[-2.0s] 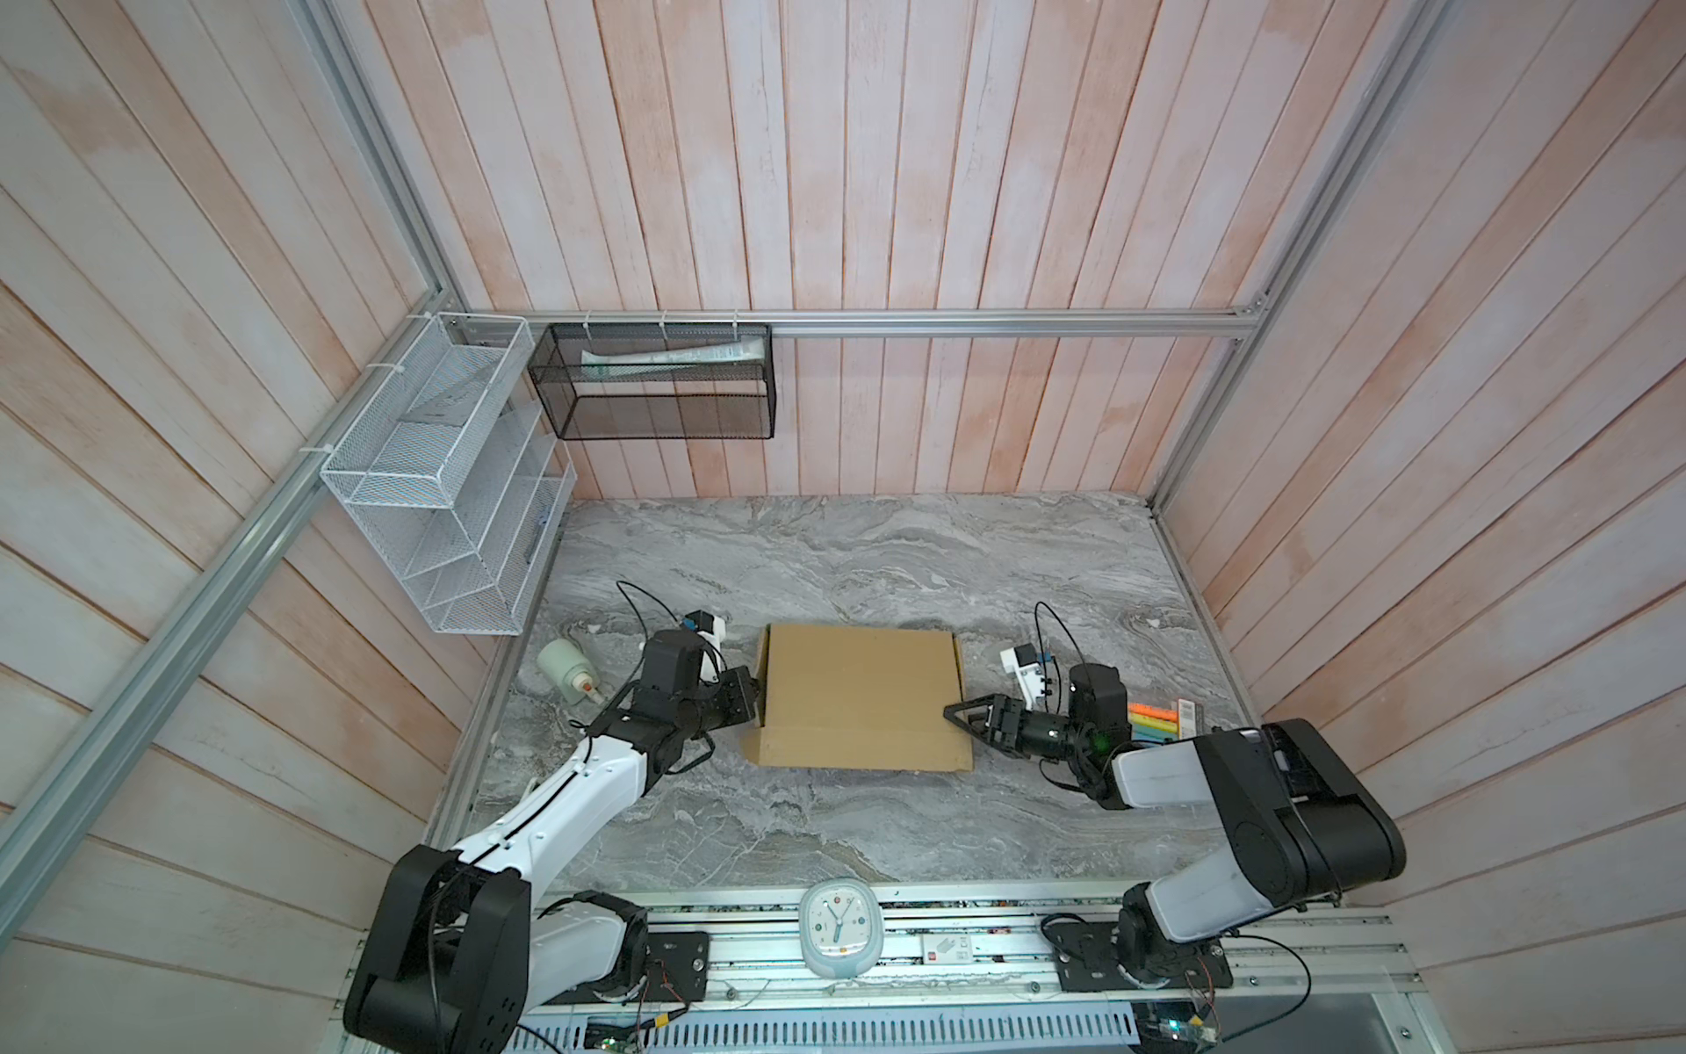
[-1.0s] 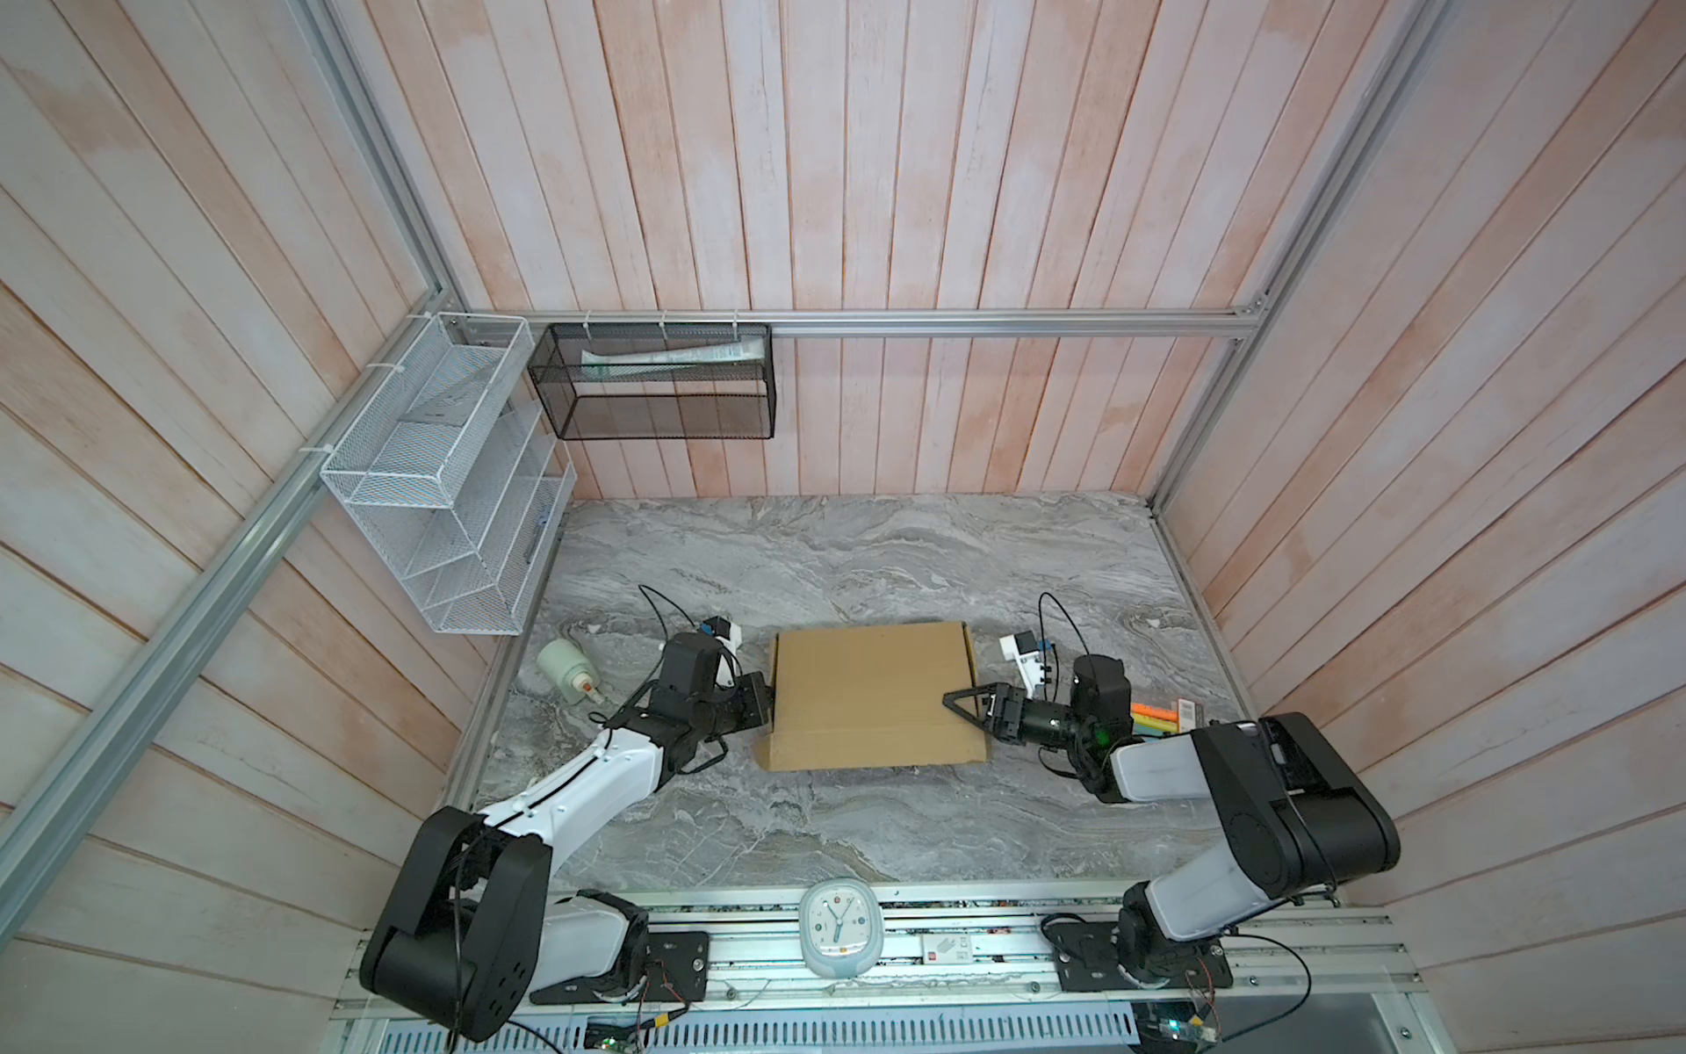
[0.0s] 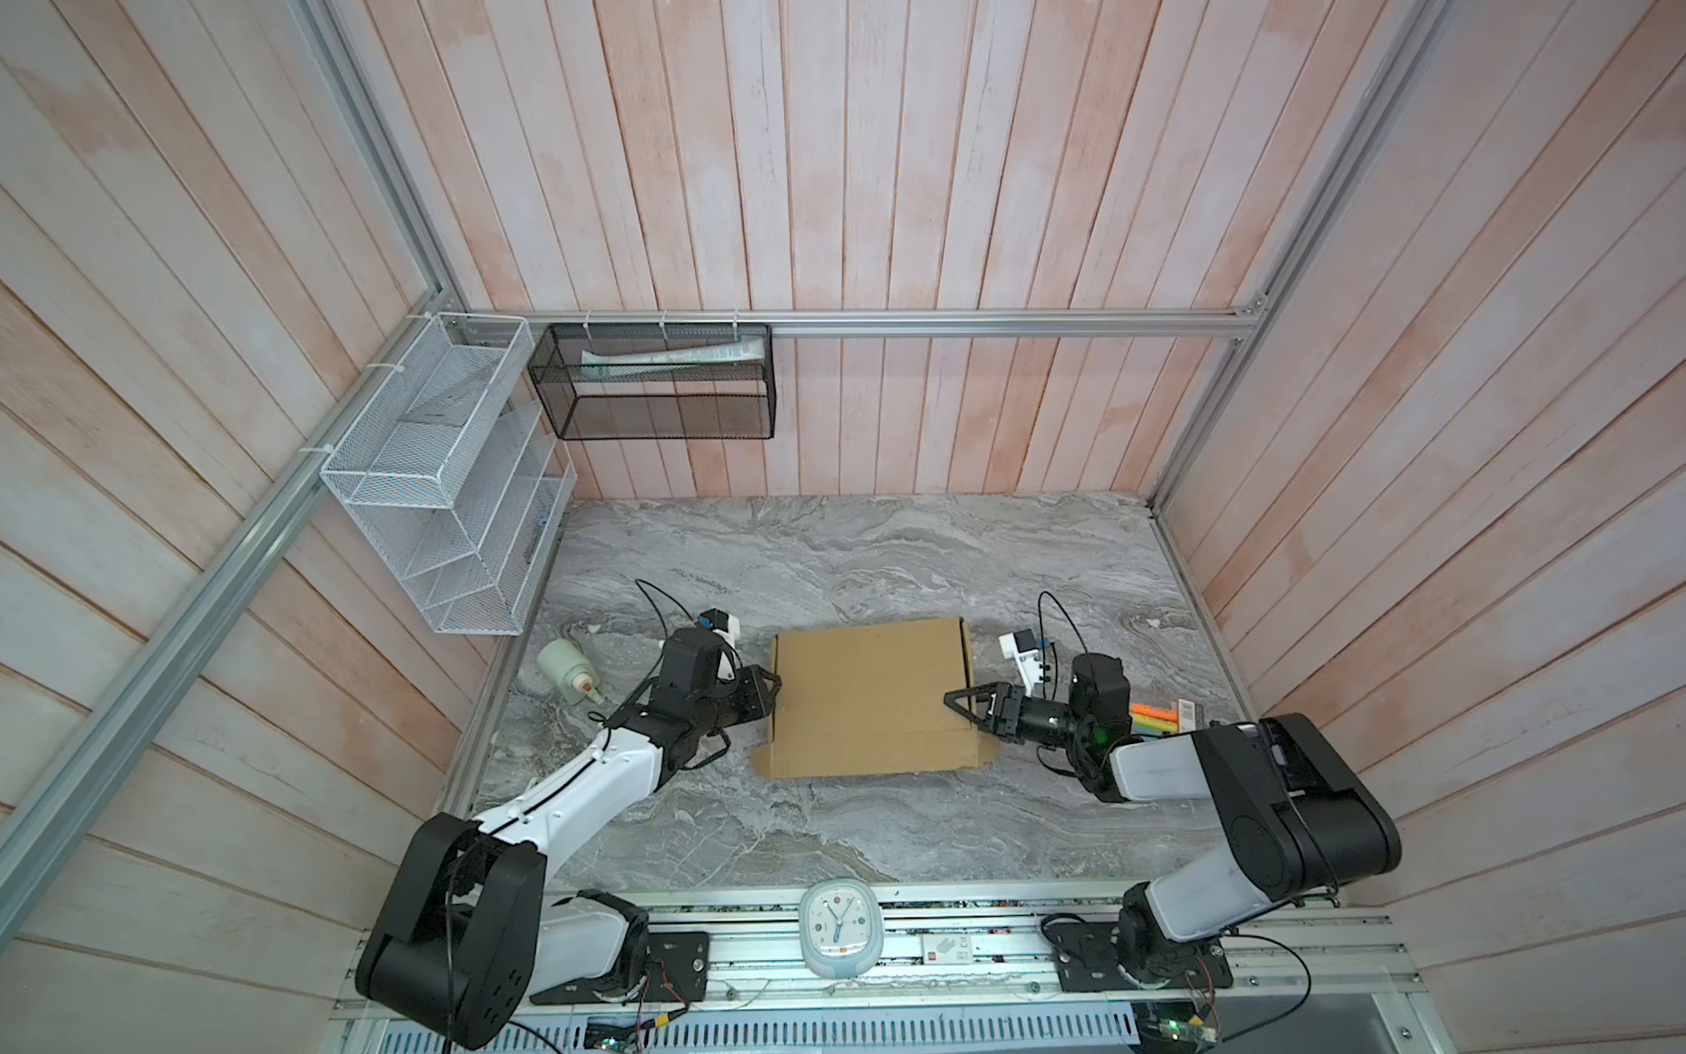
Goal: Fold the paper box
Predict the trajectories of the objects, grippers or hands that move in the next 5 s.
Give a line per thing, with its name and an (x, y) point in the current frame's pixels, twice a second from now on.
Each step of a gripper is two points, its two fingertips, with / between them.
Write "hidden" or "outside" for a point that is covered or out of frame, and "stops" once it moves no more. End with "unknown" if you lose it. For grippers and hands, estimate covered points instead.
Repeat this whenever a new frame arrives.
brown cardboard box: (875, 698) (879, 681) (883, 663) (888, 647) (887, 641) (885, 643) (885, 645) (882, 640) stops
left gripper: (782, 680)/(772, 709) (775, 663)/(764, 690) (767, 647)/(757, 671) (777, 638)/(764, 659) (789, 639)/(777, 659) (805, 632)/(789, 658) (810, 633)/(795, 656) (816, 634)/(800, 655) stops
right gripper: (943, 696)/(951, 714) (949, 679)/(955, 698) (954, 663)/(960, 681) (957, 647)/(963, 666) (962, 643)/(967, 661) (964, 643)/(969, 661) (964, 641)/(969, 660) (964, 635)/(969, 656) stops

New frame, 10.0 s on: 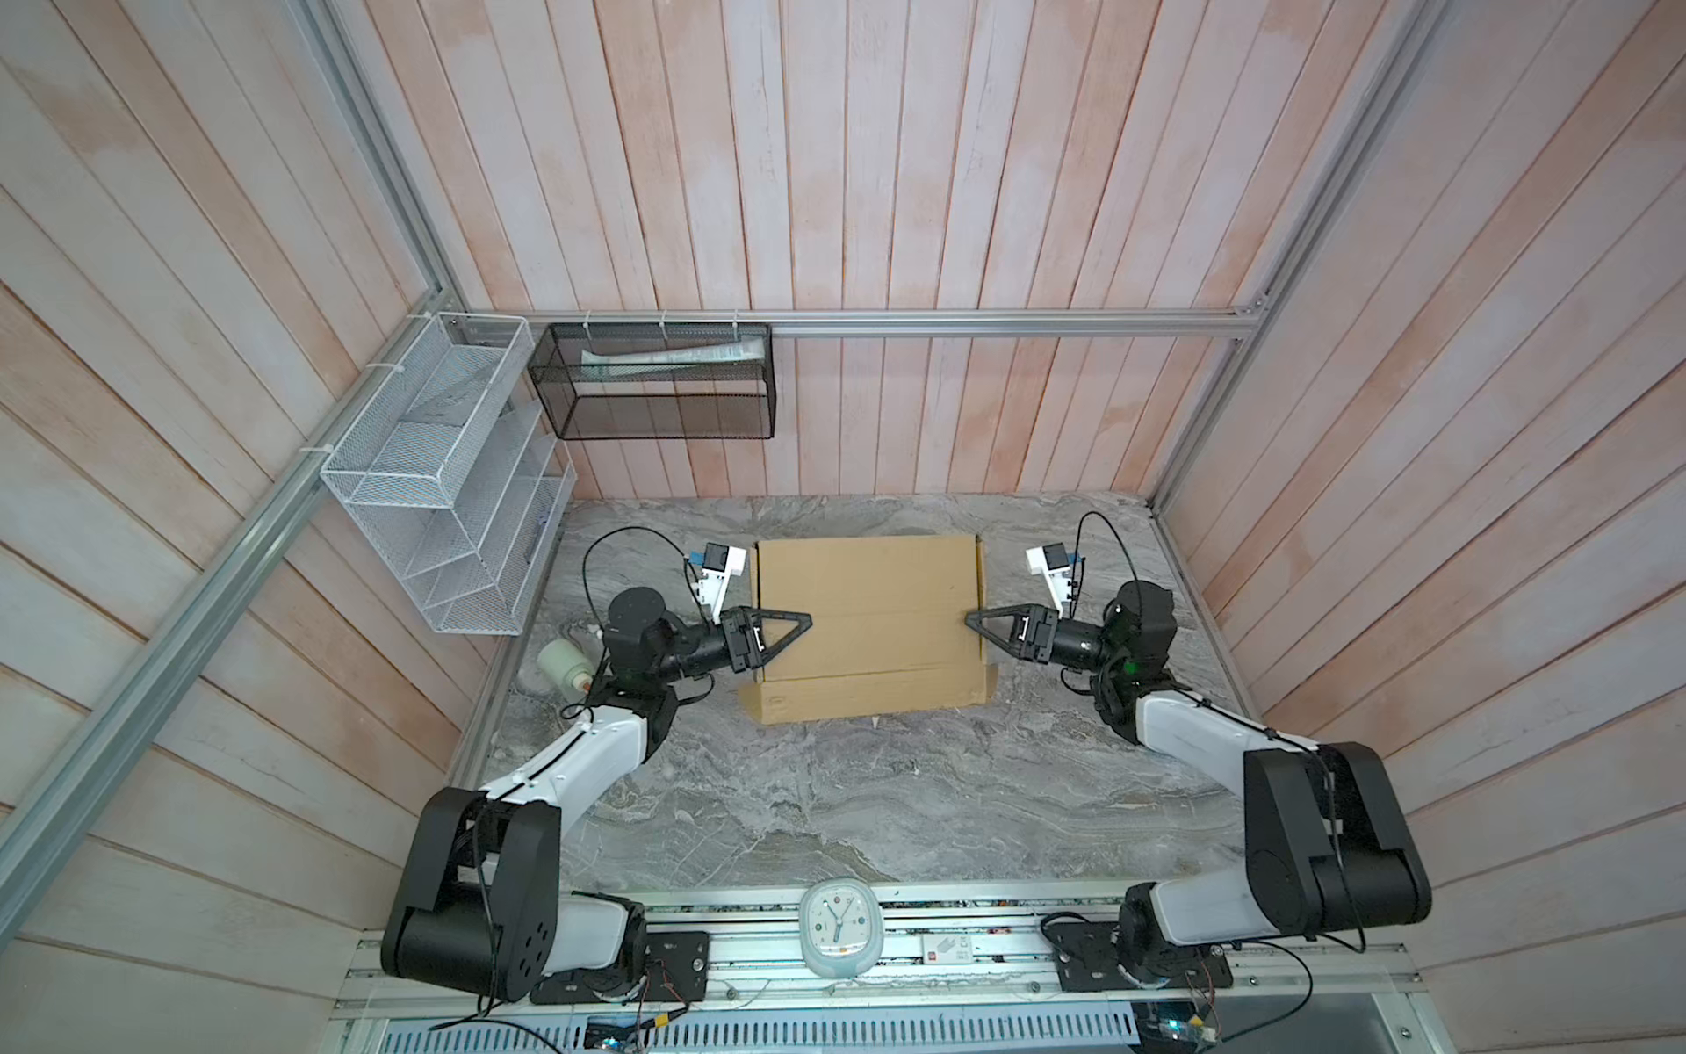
brown cardboard box: (869, 630) (859, 622) (840, 598) (825, 598) (806, 609) (799, 639) (796, 658) (796, 659) stops
left gripper: (811, 617)/(796, 638) (801, 614)/(788, 635) (785, 588)/(777, 611) (775, 590)/(759, 630) (751, 601)/(738, 653) (738, 625)/(727, 680) (737, 636)/(724, 691) (738, 636)/(722, 693) stops
right gripper: (964, 614)/(967, 630) (1001, 611)/(998, 622) (1014, 619)/(1022, 646) (996, 638)/(959, 661) (977, 643)/(933, 675) (953, 643)/(919, 690) (934, 649)/(908, 701) (919, 651)/(898, 706) (908, 653)/(891, 710) (899, 659)/(885, 713) (893, 661)/(880, 713)

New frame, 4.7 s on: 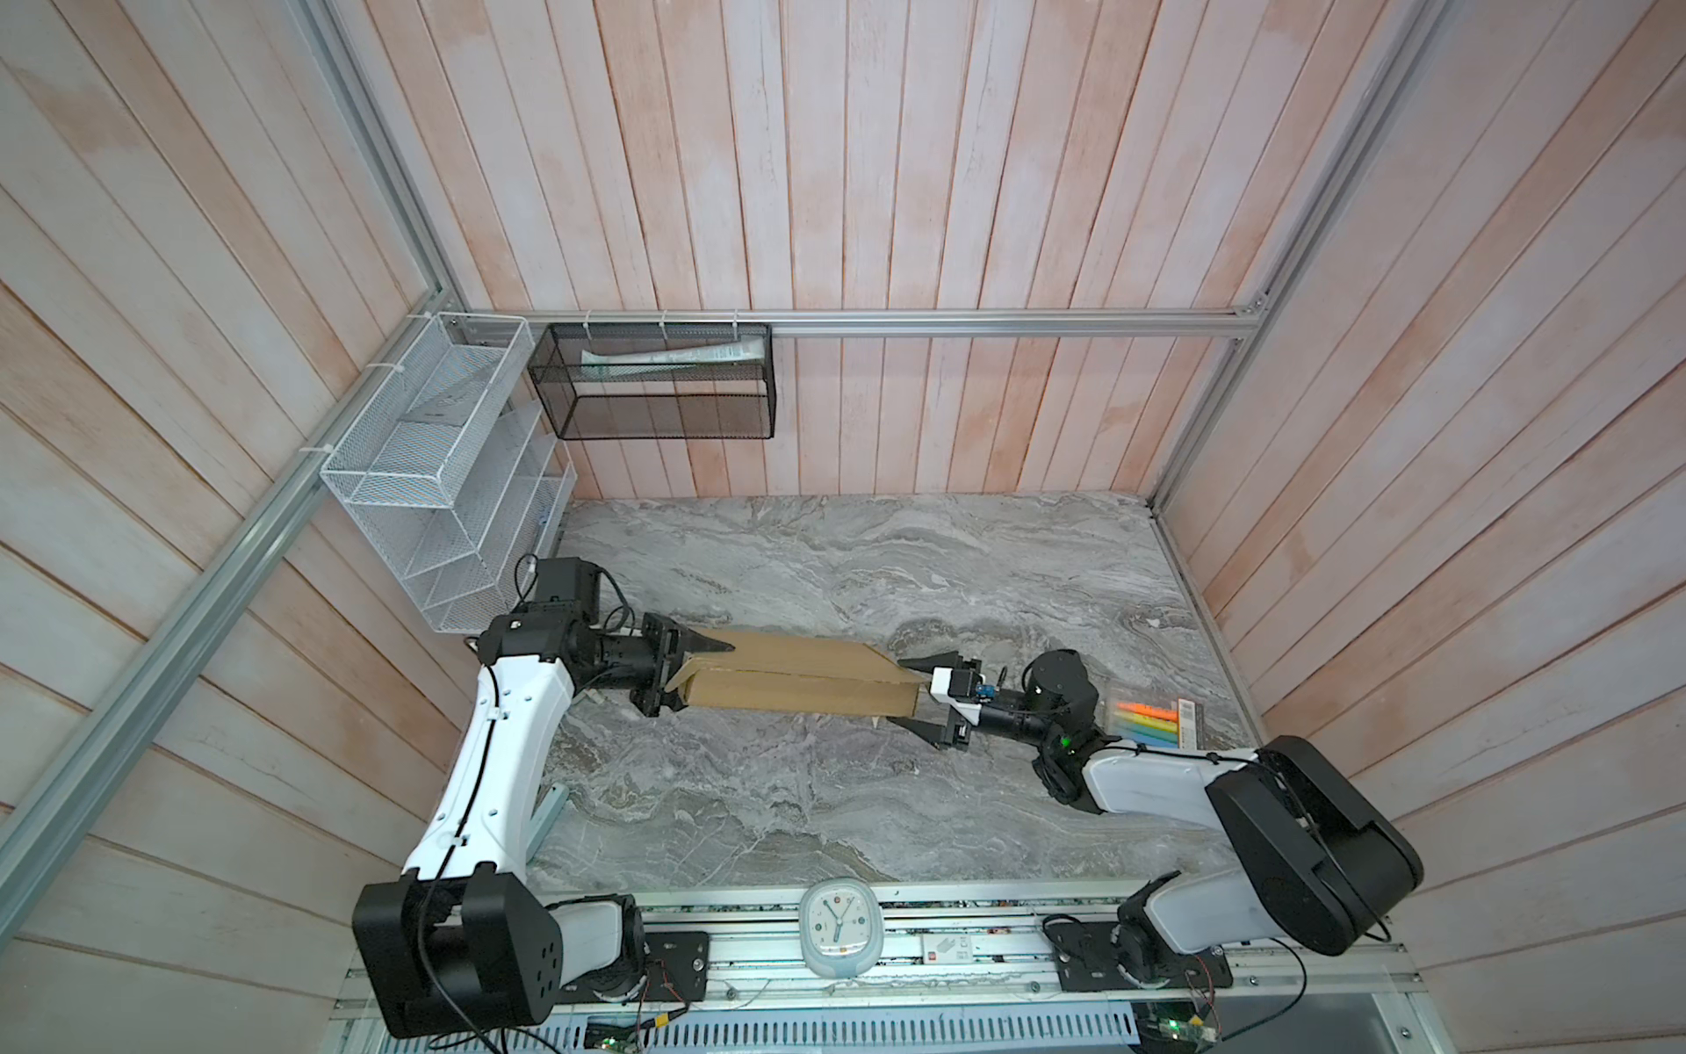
brown cardboard box: (793, 672) (793, 672) (793, 672) (793, 671) (794, 670) (796, 674) (798, 677) (803, 678) (807, 679) (816, 675) (829, 675)
left gripper: (735, 648)/(717, 704) (734, 648)/(715, 704) (733, 648)/(714, 704) (734, 647)/(717, 704) (739, 647)/(723, 704) (740, 648)/(724, 705) (742, 642)/(723, 702) (745, 631)/(722, 694) (743, 626)/(724, 691) (738, 613)/(722, 676) (728, 602)/(714, 662)

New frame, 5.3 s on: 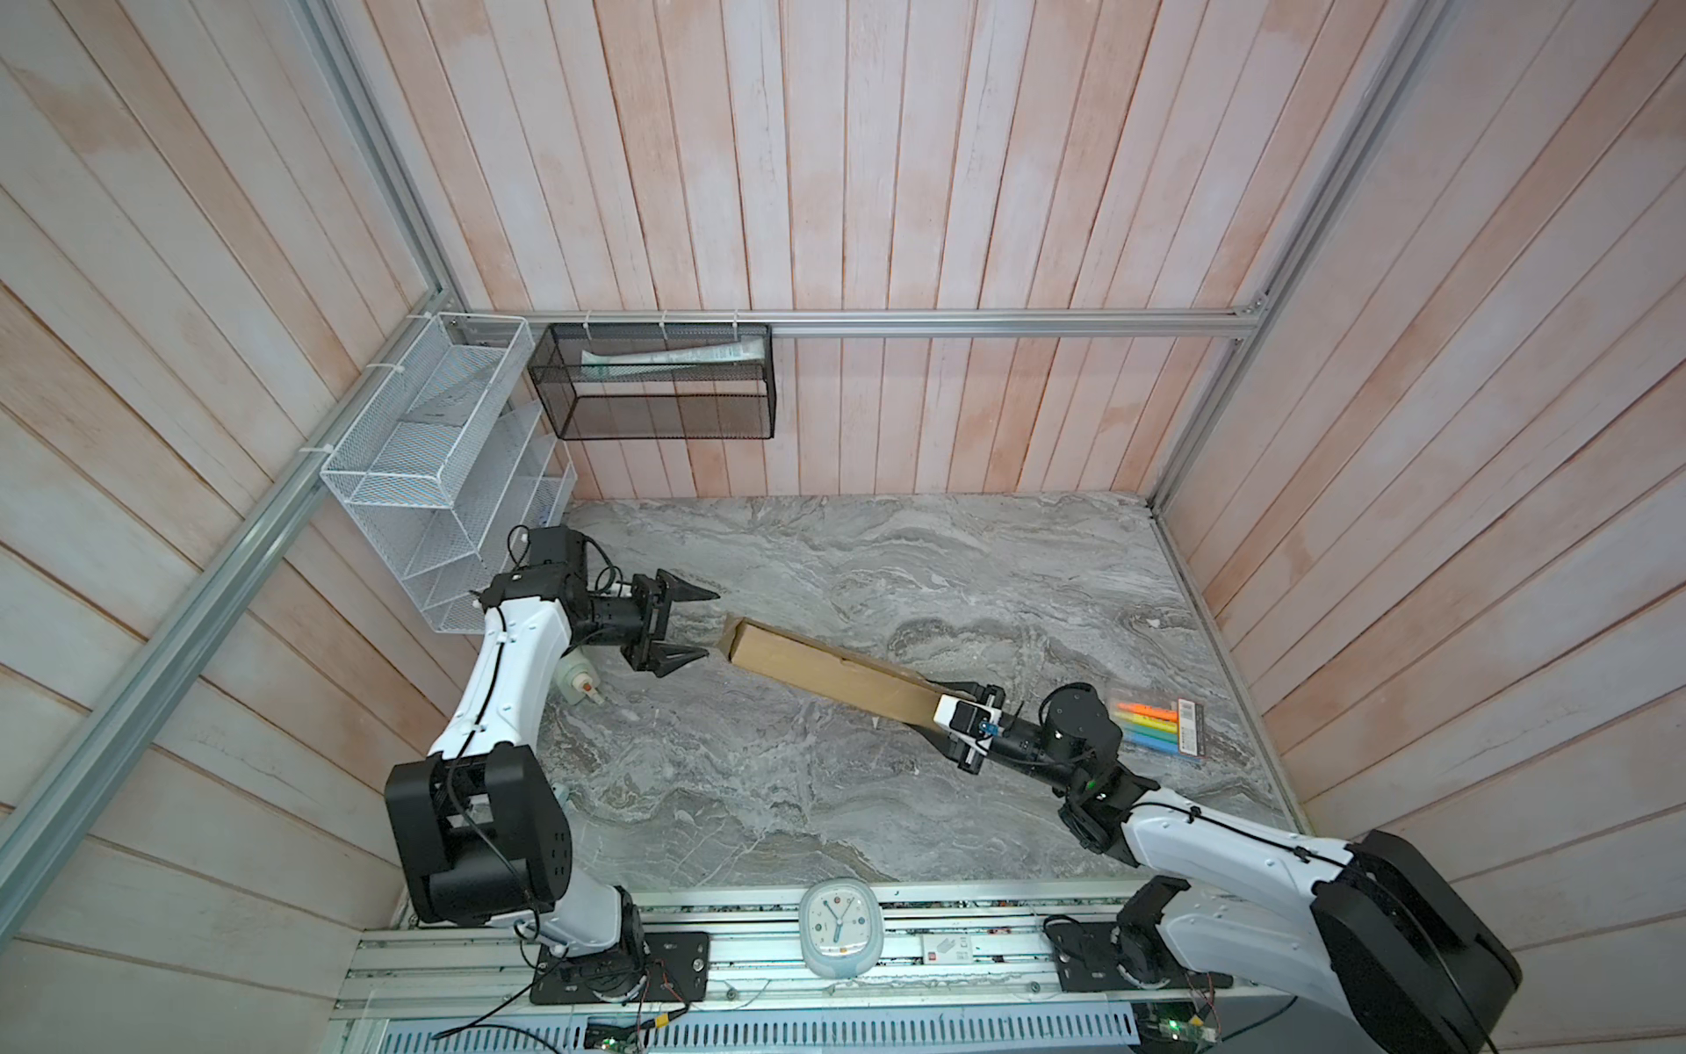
left gripper: (722, 596)/(709, 653) (706, 572)/(690, 622) (722, 567)/(701, 611) (736, 558)/(709, 592) (725, 578)/(708, 601) (708, 587)/(694, 618) (716, 625)/(702, 652) (734, 635)/(718, 664) (739, 634)/(724, 663) stops

